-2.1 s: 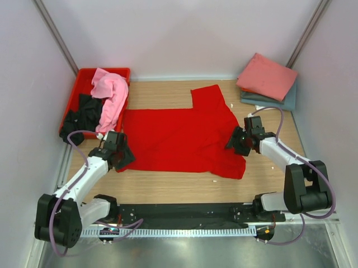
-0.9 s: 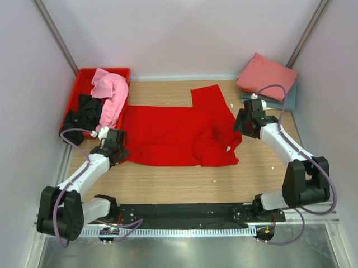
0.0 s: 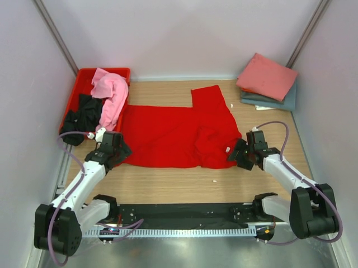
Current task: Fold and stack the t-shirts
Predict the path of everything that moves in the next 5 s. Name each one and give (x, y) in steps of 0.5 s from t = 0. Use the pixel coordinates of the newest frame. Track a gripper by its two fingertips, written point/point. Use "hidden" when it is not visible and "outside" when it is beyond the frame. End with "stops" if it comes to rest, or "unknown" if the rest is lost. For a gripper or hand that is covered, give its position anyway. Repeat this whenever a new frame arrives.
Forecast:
red t-shirt: (185, 132) (186, 136) (186, 136) (187, 136) (189, 135) (193, 133) (191, 135) stops
robot's left gripper: (116, 161)/(128, 152) (117, 163)/(127, 156) (122, 172)/(131, 164) (128, 172)/(138, 166) (132, 172)/(133, 172) (128, 166)/(128, 166) (124, 164)/(135, 157) (120, 153)/(135, 147) (115, 153)/(132, 146) (115, 152)/(132, 146) (119, 160)/(134, 153)
robot's right gripper: (228, 159)/(237, 164) (247, 155)/(247, 155) (247, 159)/(247, 159) (250, 159)/(250, 159) (251, 159)/(251, 159) (255, 159)/(256, 160) (254, 147)/(262, 159) (226, 125)/(235, 132) (219, 129)/(229, 135) (223, 131)/(224, 131) (241, 132)/(241, 132)

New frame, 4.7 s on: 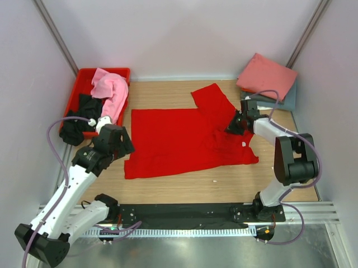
robot's left gripper: (114, 153)/(131, 146) (121, 164)/(134, 157) (123, 160)/(135, 154) (124, 158)/(134, 153) (127, 153)/(135, 148) (137, 160)/(147, 155) (140, 177)/(150, 172) (145, 169)/(145, 169) (134, 172)/(134, 172) (122, 178)/(135, 172) (131, 153)/(147, 148)
robot's right gripper: (226, 131)/(226, 131) (245, 136)/(245, 136) (253, 141)/(253, 141) (257, 138)/(257, 138) (247, 113)/(248, 113) (245, 122)/(262, 131) (236, 150)/(251, 161) (249, 150)/(254, 155) (256, 157)/(259, 161) (269, 161)/(269, 161) (248, 131)/(257, 140)

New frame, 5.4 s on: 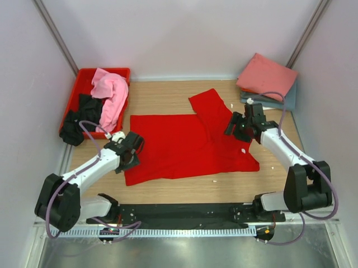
red t-shirt: (191, 140) (191, 140) (191, 143) (190, 151) (198, 154) stops
robot's left gripper: (121, 169)/(132, 164) (124, 169)/(131, 164) (124, 168)/(131, 164) (124, 169)/(130, 165) (128, 164)/(134, 160) (133, 158)/(136, 155) (133, 161)/(137, 159) (135, 160)/(135, 160) (132, 155)/(132, 155) stops
robot's right gripper: (224, 133)/(236, 138) (216, 131)/(230, 132) (222, 135)/(222, 135) (232, 139)/(232, 139) (228, 150)/(242, 150) (228, 150)/(242, 150) (228, 149)/(243, 149) (227, 149)/(245, 149) (224, 142)/(239, 142) (232, 144)/(235, 144) (236, 142)/(236, 142)

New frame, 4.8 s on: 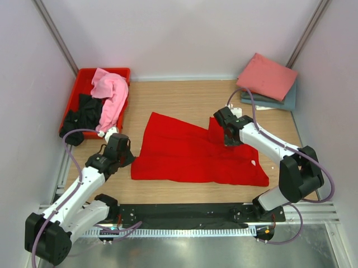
red t-shirt: (198, 154) (204, 148) (243, 139) (316, 169) (296, 157) (218, 113) (186, 124) (172, 150) (173, 150) (173, 150) (187, 144)
robot's left gripper: (132, 157)/(132, 157) (127, 142)/(127, 142) (108, 114)/(108, 114) (62, 113)/(63, 115) (142, 131)/(149, 132) (134, 128)/(143, 129) (139, 146)/(149, 144) (144, 171)/(155, 169) (138, 178)/(148, 175) (147, 173)/(148, 173) (135, 139)/(135, 139)
robot's right gripper: (234, 144)/(234, 144) (246, 120)/(246, 120) (324, 115)/(324, 115) outside (264, 75)/(264, 75) (238, 57)/(238, 57) (229, 144)/(229, 144) (235, 140)/(235, 140) (236, 139)/(236, 139) (237, 140)/(237, 140) (265, 114)/(265, 114)

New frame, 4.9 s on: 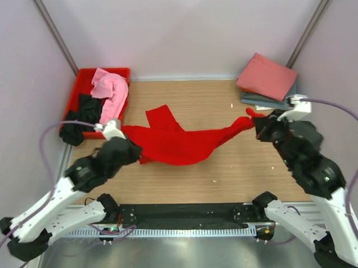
red t-shirt: (180, 141) (221, 159) (217, 156) (196, 152) (190, 150) (190, 149) (191, 147) (191, 146) (191, 146) (191, 144) (192, 142)
robot's left gripper: (141, 148)/(141, 148) (80, 104)/(80, 104) (96, 82)/(96, 82) (132, 94)/(135, 94) (123, 97)/(136, 93) (121, 146)/(134, 144) (120, 151)/(133, 149) (121, 151)/(134, 149) (123, 164)/(134, 158) (120, 179)/(129, 172) (116, 179)/(121, 173)
robot's right gripper: (256, 118)/(256, 118) outside outside (214, 81)/(225, 79) (218, 70)/(239, 70) (204, 170)/(222, 169) (210, 208)/(227, 205) (217, 212)/(232, 212) (222, 207)/(222, 207) (222, 188)/(223, 188) (227, 183)/(227, 183)

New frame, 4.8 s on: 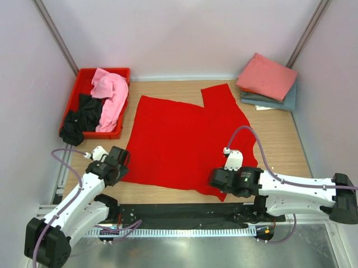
red t-shirt: (191, 143) (192, 141) (193, 138) (194, 136) (194, 133) stops
robot's left gripper: (115, 178)/(122, 171) (117, 179)/(120, 175) (123, 166)/(123, 166) (127, 146)/(127, 146) (128, 140)/(128, 140) (130, 135)/(130, 135) (130, 128)/(132, 127) (119, 132)/(129, 127) (126, 156)/(136, 150) (131, 148)/(131, 147) (129, 158)/(130, 158)
robot's right gripper: (224, 185)/(224, 185) (230, 183)/(230, 183) (230, 181)/(231, 181) (226, 162)/(227, 162) (230, 147)/(230, 147) (230, 141)/(230, 141) (230, 139)/(238, 139) (231, 132)/(249, 134) (228, 154)/(245, 159) (225, 154)/(240, 160) (231, 149)/(246, 157)

